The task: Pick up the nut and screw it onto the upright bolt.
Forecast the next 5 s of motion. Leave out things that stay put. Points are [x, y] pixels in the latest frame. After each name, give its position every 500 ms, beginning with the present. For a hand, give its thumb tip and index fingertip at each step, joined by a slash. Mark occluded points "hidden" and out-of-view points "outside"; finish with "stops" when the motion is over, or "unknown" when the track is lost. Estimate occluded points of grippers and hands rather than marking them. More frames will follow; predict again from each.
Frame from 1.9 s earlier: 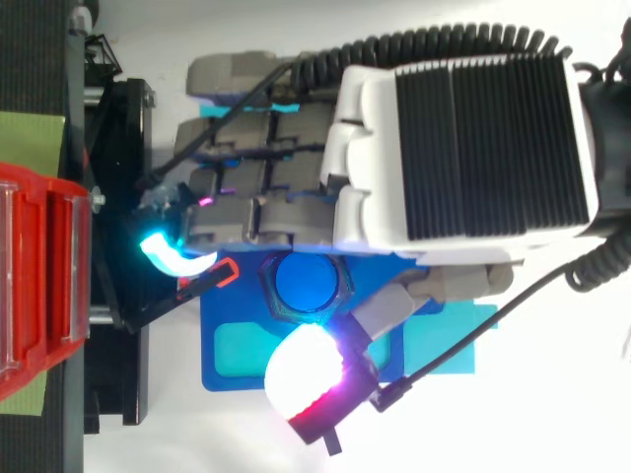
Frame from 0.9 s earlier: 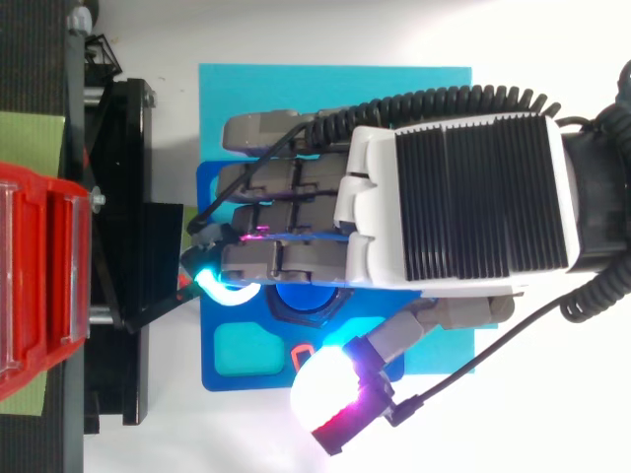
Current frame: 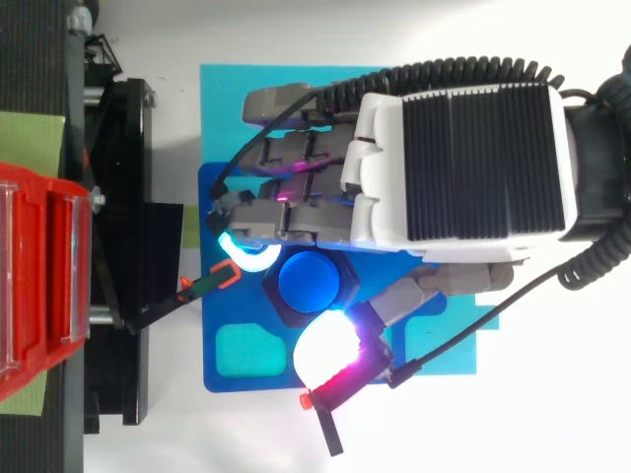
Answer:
robot hand with glowing fingertips: [314, 353]/[254, 256] [315, 331]/[268, 237] [319, 323]/[282, 226] [325, 303]/[308, 209] [312, 318]/[260, 203] [294, 373]/[211, 237] [300, 394]/[221, 265] [306, 387]/[237, 265] [310, 363]/[254, 249] [313, 338]/[267, 230] [314, 320]/[260, 210]

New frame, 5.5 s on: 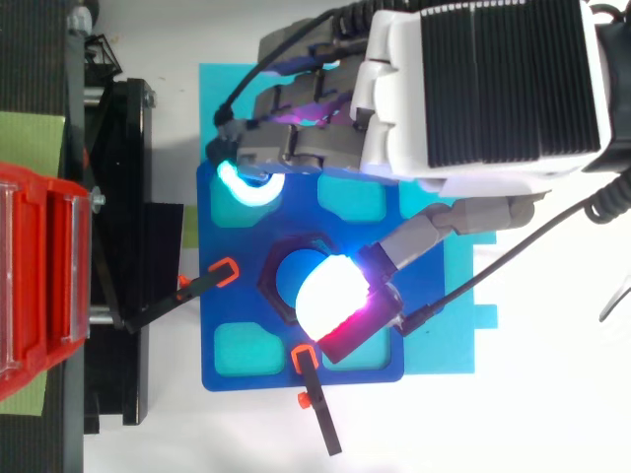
robot hand with glowing fingertips: [315, 303]/[253, 190] [305, 361]/[249, 239] [300, 401]/[244, 272] [300, 402]/[237, 271] [297, 393]/[228, 263] [298, 392]/[220, 263] [302, 390]/[227, 265] [307, 380]/[242, 263] [310, 361]/[246, 247] [312, 343]/[241, 227] [315, 324]/[236, 206]

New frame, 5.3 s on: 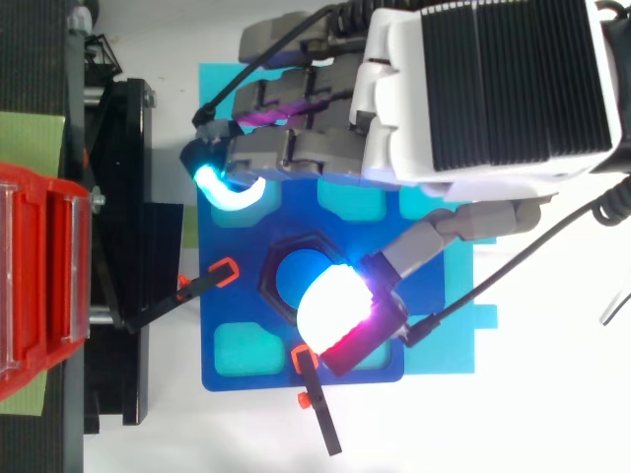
robot hand with glowing fingertips: [317, 313]/[233, 194] [312, 341]/[236, 220] [308, 369]/[240, 246] [314, 375]/[245, 257] [314, 371]/[247, 256] [318, 355]/[253, 249] [320, 349]/[256, 246] [321, 343]/[259, 242] [322, 341]/[261, 241] [323, 344]/[262, 241] [324, 346]/[263, 241]

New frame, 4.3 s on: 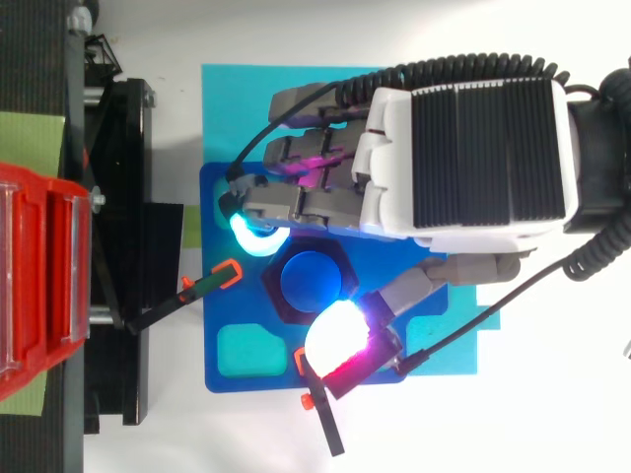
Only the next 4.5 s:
robot hand with glowing fingertips: [322, 342]/[261, 241] [324, 348]/[262, 241] [324, 342]/[264, 240] [324, 337]/[267, 236] [326, 331]/[266, 232] [337, 313]/[277, 209] [458, 290]/[381, 153] [574, 265]/[485, 106] [576, 308]/[454, 155] [603, 281]/[445, 148]

